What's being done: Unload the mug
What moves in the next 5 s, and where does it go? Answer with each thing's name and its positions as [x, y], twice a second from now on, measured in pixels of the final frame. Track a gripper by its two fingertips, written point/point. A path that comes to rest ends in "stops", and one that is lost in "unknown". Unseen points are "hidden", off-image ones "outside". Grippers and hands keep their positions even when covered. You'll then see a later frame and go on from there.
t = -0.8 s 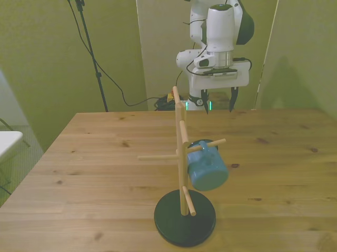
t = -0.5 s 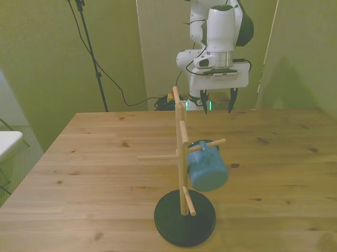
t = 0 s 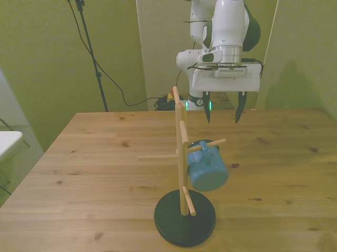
blue mug: [207, 165] [207, 165] [207, 165] [207, 165] [207, 165] [207, 166] [208, 167] [210, 168] [213, 165] [220, 160] [250, 157]
gripper: [210, 120]/[235, 119] [205, 130]/[234, 132] [202, 138]/[236, 141] [202, 157]/[238, 162] [211, 165]/[250, 172] [211, 173]/[249, 181] [216, 174]/[244, 179] [226, 174]/[236, 176] [232, 172]/[233, 172] [234, 163]/[234, 163] [254, 149]/[254, 149]

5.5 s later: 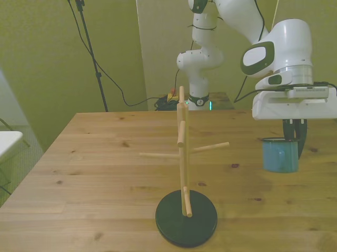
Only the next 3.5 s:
blue mug: [281, 155] [249, 151] [217, 147] [204, 146] [204, 147] stops
gripper: [297, 154]/[297, 154] [244, 128]/[244, 128] [218, 142]/[218, 142] [216, 147]/[216, 147] [216, 149]/[216, 149] [217, 149]/[217, 149] [211, 145]/[220, 145] [210, 115]/[231, 116]

